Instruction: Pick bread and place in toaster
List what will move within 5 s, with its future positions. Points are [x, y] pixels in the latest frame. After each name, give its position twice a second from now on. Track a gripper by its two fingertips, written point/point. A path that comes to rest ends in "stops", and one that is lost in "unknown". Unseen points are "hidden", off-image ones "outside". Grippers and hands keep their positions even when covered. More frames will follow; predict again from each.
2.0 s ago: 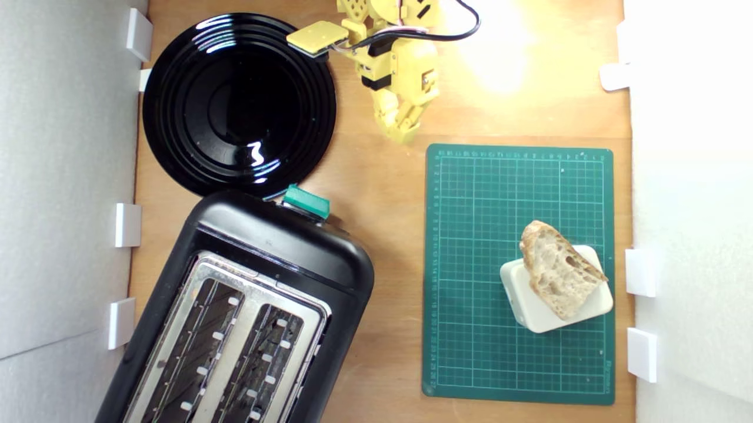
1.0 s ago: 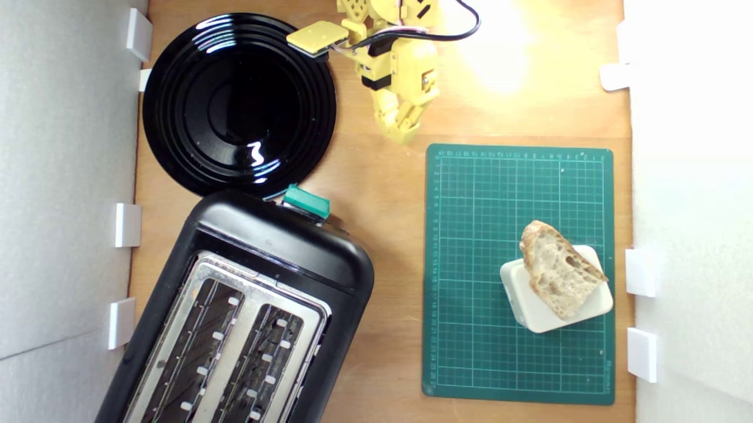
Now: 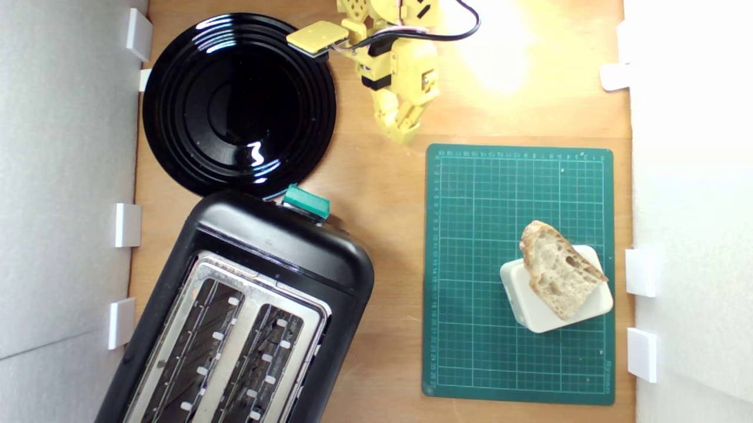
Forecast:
yellow robot gripper: [395, 137]/[402, 142] [395, 137]/[402, 142] [398, 143]/[405, 147] [401, 148]/[408, 152] [421, 161]/[429, 166] [447, 173]/[456, 177] [464, 173]/[475, 177] [481, 174]/[493, 177] [487, 181]/[500, 184] [488, 184]/[501, 188] [499, 195]/[513, 200]

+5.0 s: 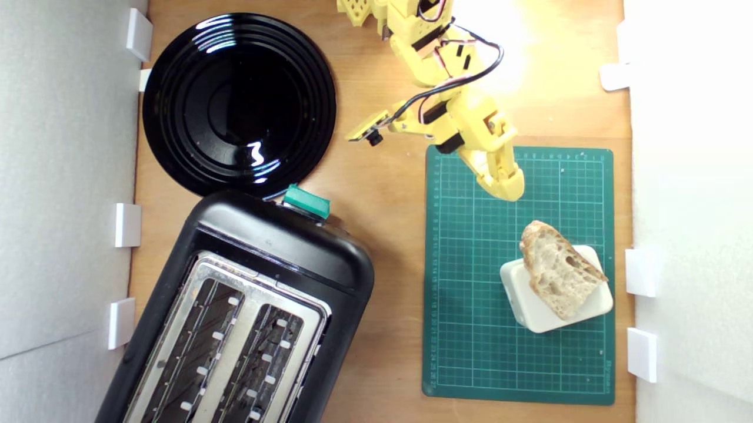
yellow robot gripper: [499, 195]/[513, 200] [491, 203]/[503, 207] [489, 204]/[503, 210] [489, 204]/[506, 212] [488, 204]/[514, 215] [491, 208]/[522, 221] [508, 212]/[540, 224] [520, 216]/[553, 227] [523, 223]/[557, 234] [528, 231]/[562, 242] [531, 237]/[565, 247]

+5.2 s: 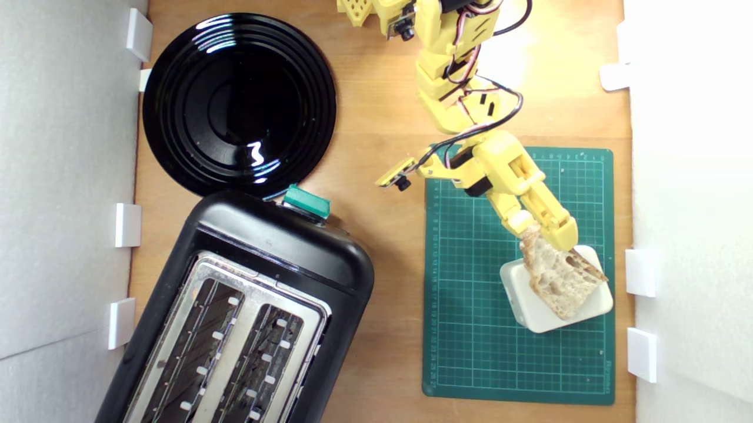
slice of bread: [561, 270] [561, 270] [561, 270] [561, 272] [562, 274] [563, 275] [565, 276] [569, 288] [569, 321] [534, 322] [471, 320]
yellow robot gripper: [532, 239]/[566, 249] [532, 239]/[566, 249] [532, 239]/[566, 249] [534, 240]/[561, 249] [535, 242]/[559, 249] [535, 242]/[557, 249] [535, 243]/[555, 249] [537, 250]/[561, 255] [529, 268]/[563, 273] [492, 262]/[533, 259] [437, 248]/[489, 250]

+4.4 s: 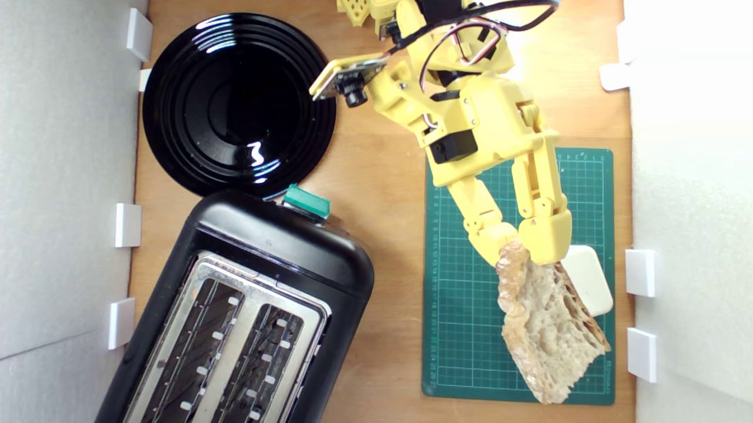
slice of bread: [547, 322] [484, 320] [405, 308] [304, 278] [238, 266] [224, 277] [209, 289] [198, 293] [190, 292] [190, 295] [198, 297]
yellow robot gripper: [502, 264]/[542, 261] [448, 250]/[498, 252] [381, 229]/[436, 237] [293, 197]/[349, 212] [235, 186]/[289, 206] [221, 209]/[271, 228] [206, 231]/[252, 250] [195, 240]/[239, 259] [187, 240]/[229, 261] [189, 243]/[228, 266] [195, 247]/[234, 270]

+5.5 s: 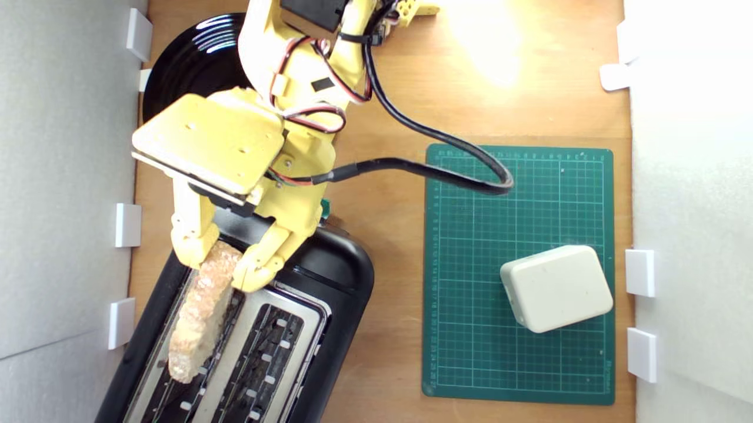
slice of bread: [204, 313] [204, 335] stops
yellow robot gripper: [199, 266]/[238, 288] [196, 294]/[234, 314] [183, 279]/[238, 305] [170, 265]/[243, 297] [254, 241]/[316, 270] [362, 215]/[408, 239] [471, 189]/[499, 208] [434, 137]/[448, 145] [410, 119]/[419, 123] [398, 122]/[406, 126] [394, 128]/[403, 132]

